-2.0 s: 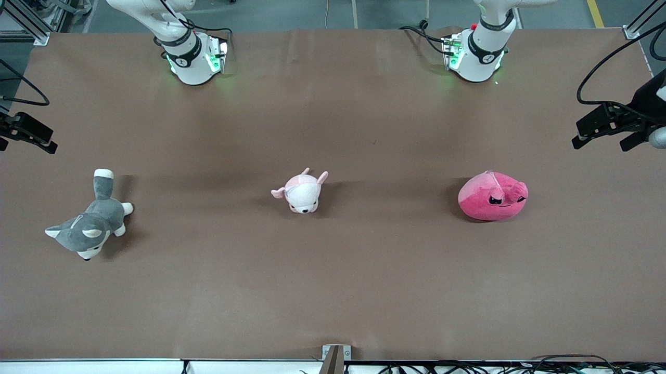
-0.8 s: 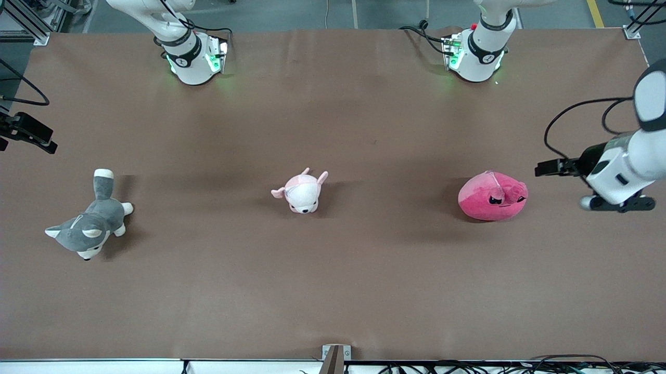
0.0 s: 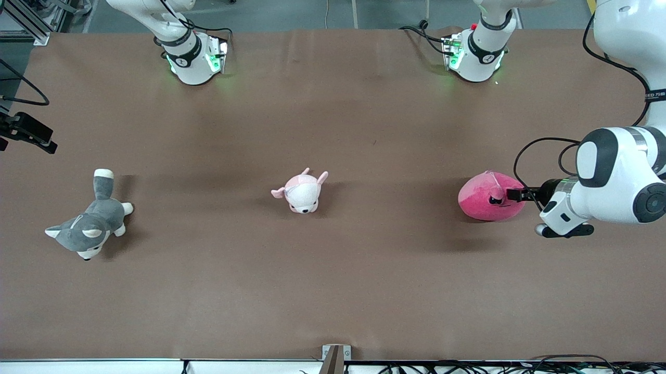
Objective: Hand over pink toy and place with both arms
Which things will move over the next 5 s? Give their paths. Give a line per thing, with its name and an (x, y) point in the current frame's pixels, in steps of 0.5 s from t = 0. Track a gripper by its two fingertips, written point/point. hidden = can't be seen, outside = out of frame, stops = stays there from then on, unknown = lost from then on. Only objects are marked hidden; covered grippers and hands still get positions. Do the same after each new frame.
bright pink round plush toy: (492, 196) (492, 197) (499, 207) (442, 189) (376, 169) (310, 149) (260, 135) (260, 139) stops
robot's left gripper: (509, 193)/(537, 191) (516, 191)/(523, 191) (512, 194)/(516, 193) (456, 166)/(460, 165) (352, 138)/(357, 137) (271, 110)/(275, 111) (259, 110)/(264, 110) stops
robot's right gripper: (6, 146)/(52, 149) (6, 146)/(52, 149) (5, 146)/(51, 149) (4, 146)/(50, 149) (4, 146)/(50, 149) (27, 154)/(72, 156) (90, 153)/(115, 149) (149, 139)/(166, 130) (207, 124)/(224, 114) (222, 129)/(240, 118) (226, 129)/(245, 119)

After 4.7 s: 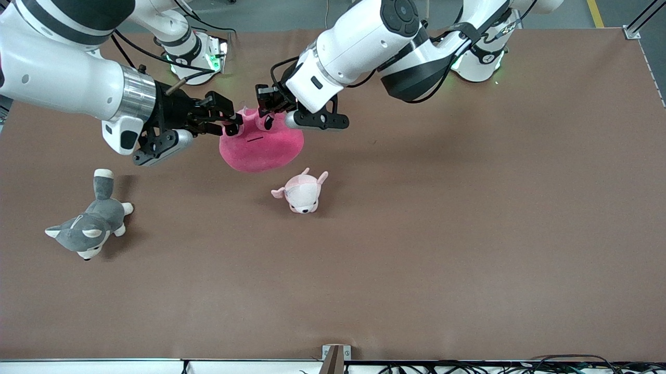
bright pink round plush toy: (261, 140) (260, 142) (259, 145) (251, 149) (204, 168) (183, 189) (188, 199) (198, 207) (201, 213) (200, 217) (196, 218)
robot's left gripper: (260, 114)/(264, 114) (260, 114)/(264, 114) (260, 114)/(264, 114) (250, 113)/(278, 116) (282, 131)/(319, 134) (392, 162)/(431, 157) (486, 160)/(530, 154) (533, 154)/(579, 151) (554, 151)/(597, 148) (556, 147)/(599, 144) (557, 147)/(601, 145)
robot's right gripper: (223, 130)/(242, 120) (227, 129)/(241, 122) (231, 128)/(235, 126) (227, 131)/(230, 129) (176, 153)/(179, 151) (163, 179)/(165, 178) (164, 193)/(166, 192) (173, 202)/(174, 202) (176, 207)/(177, 206) (175, 213)/(177, 212) (144, 217)/(159, 216)

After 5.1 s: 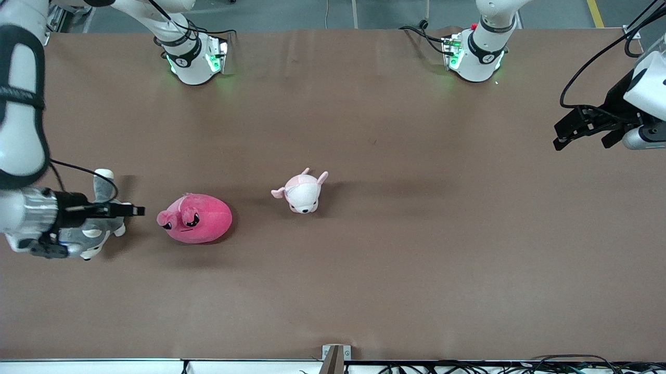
robot's left gripper: (557, 147)/(602, 145) (557, 147)/(602, 145) (557, 147)/(602, 145) (554, 146)/(598, 144) (556, 147)/(601, 144) (570, 148)/(615, 145) (583, 148)/(629, 146) (583, 148)/(629, 146) (587, 146)/(634, 148) stops
robot's right gripper: (124, 211)/(144, 211) (56, 192)/(91, 195) (4, 178)/(50, 183) outside/(45, 185) (0, 169)/(45, 173) (5, 168)/(49, 172) (6, 163)/(52, 166) (20, 155)/(64, 158) stops

